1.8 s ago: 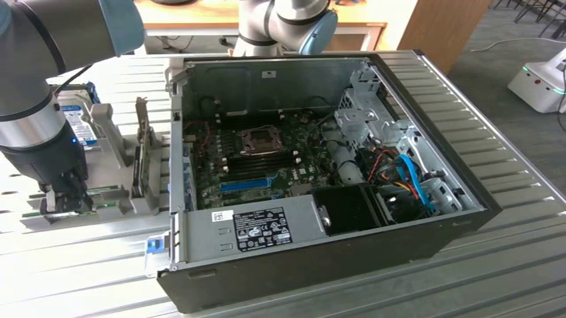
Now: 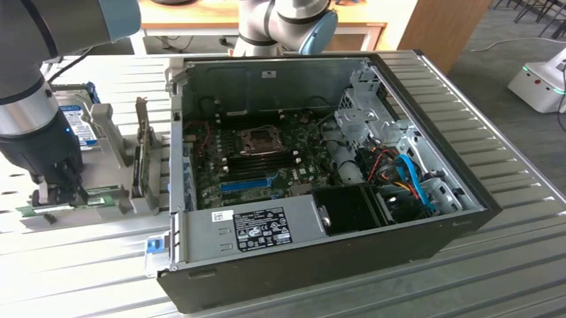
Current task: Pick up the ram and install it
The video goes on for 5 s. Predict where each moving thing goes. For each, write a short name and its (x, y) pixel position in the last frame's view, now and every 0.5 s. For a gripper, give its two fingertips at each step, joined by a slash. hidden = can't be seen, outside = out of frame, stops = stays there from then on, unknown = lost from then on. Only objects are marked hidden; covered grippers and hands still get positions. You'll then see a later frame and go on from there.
green RAM stick: (65, 205) (62, 201) (59, 198) (55, 193) (52, 190) (48, 186) (45, 181) (44, 179) (42, 177) (41, 175) (39, 172)
black robot gripper: (79, 203)/(79, 200) (76, 200)/(76, 196) (73, 196)/(74, 193) (69, 192)/(70, 188) (65, 188)/(66, 184) (62, 184)/(63, 181) (58, 180)/(59, 177) (57, 178)/(58, 175) (56, 176)/(56, 172) (54, 174)/(55, 170) (52, 171)/(53, 168)

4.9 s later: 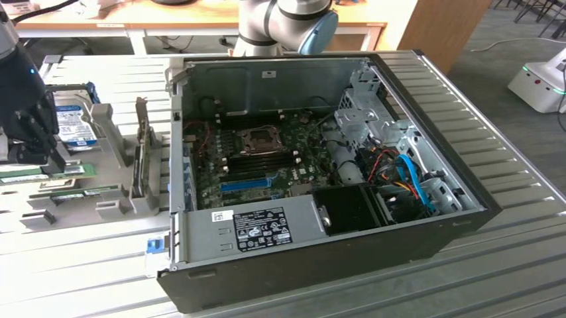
green RAM stick: (40, 173) (37, 169) (33, 166) (30, 162) (26, 157) (23, 152) (21, 147) (17, 142) (14, 138) (10, 133) (7, 130)
black robot gripper: (53, 172)/(54, 169) (50, 168)/(51, 165) (47, 164)/(48, 161) (43, 160)/(44, 156) (39, 155)/(40, 151) (35, 150)/(36, 146) (32, 145)/(33, 141) (28, 140)/(29, 137) (24, 135)/(25, 132) (21, 131)/(22, 127) (17, 127)/(18, 123)

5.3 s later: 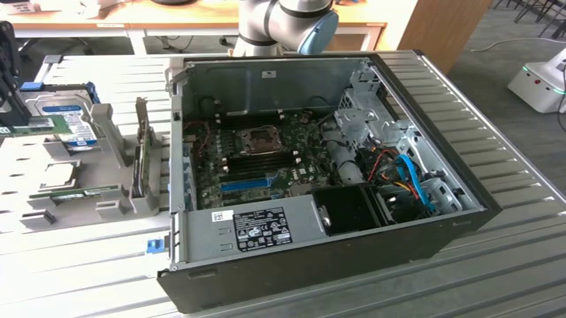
green RAM stick: (5, 128) (5, 128) (8, 127) (16, 126) (26, 125) (38, 124) (50, 124) (61, 123) (75, 122) (89, 121) (103, 119)
black robot gripper: (15, 125)/(16, 121) (15, 124)/(16, 120) (19, 123)/(19, 120) (27, 123)/(28, 119) (39, 122)/(40, 119) (53, 121)/(53, 118) (66, 120)/(67, 117) (80, 119)/(80, 116) (94, 119)/(95, 115) (108, 118)/(109, 114) (123, 117)/(124, 113)

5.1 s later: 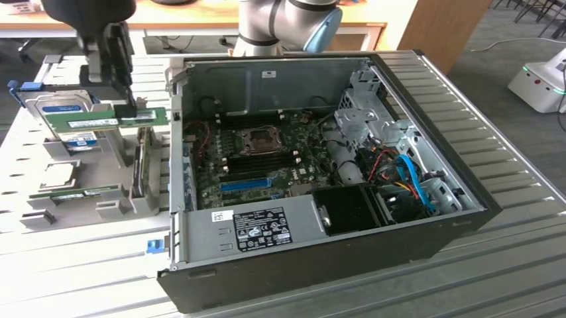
green RAM stick: (106, 119) (121, 119) (134, 118) (146, 117) (160, 116) (173, 115) (187, 114) (200, 113) (214, 113) (227, 112) (239, 110)
black robot gripper: (126, 117)/(126, 113) (139, 115)/(140, 112) (152, 114)/(153, 111) (165, 113)/(165, 110) (178, 112)/(179, 109) (192, 112)/(192, 108) (205, 111)/(205, 107) (218, 110)/(218, 106) (232, 109)/(232, 105) (245, 108)/(245, 105) (257, 108)/(257, 104)

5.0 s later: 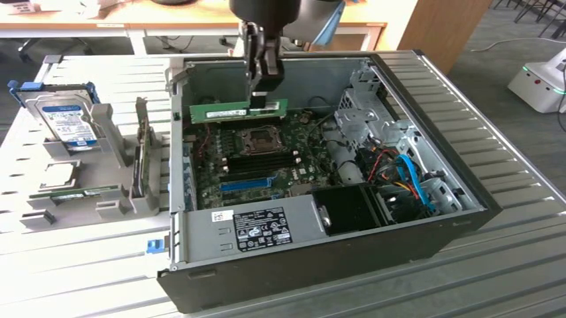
green RAM stick: (239, 110) (250, 110) (261, 110) (268, 109) (272, 109) (272, 110) (271, 113) (271, 116) stops
black robot gripper: (257, 108)/(257, 104) (269, 107)/(269, 103) (280, 106)/(280, 102) (287, 105)/(287, 102) (290, 105)/(290, 102) (290, 106)/(290, 103) (290, 109)/(290, 106) (289, 113)/(289, 110) stops

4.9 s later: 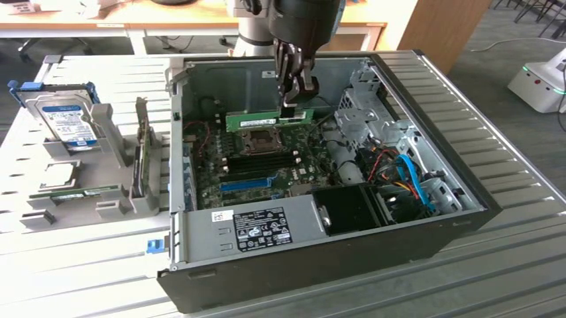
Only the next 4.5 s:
green RAM stick: (269, 120) (268, 118) (267, 115) (266, 113) (265, 110) stops
black robot gripper: (287, 117)/(287, 113) (285, 114)/(285, 111) (284, 112)/(284, 108) (283, 109)/(283, 106) (282, 107)/(282, 103) stops

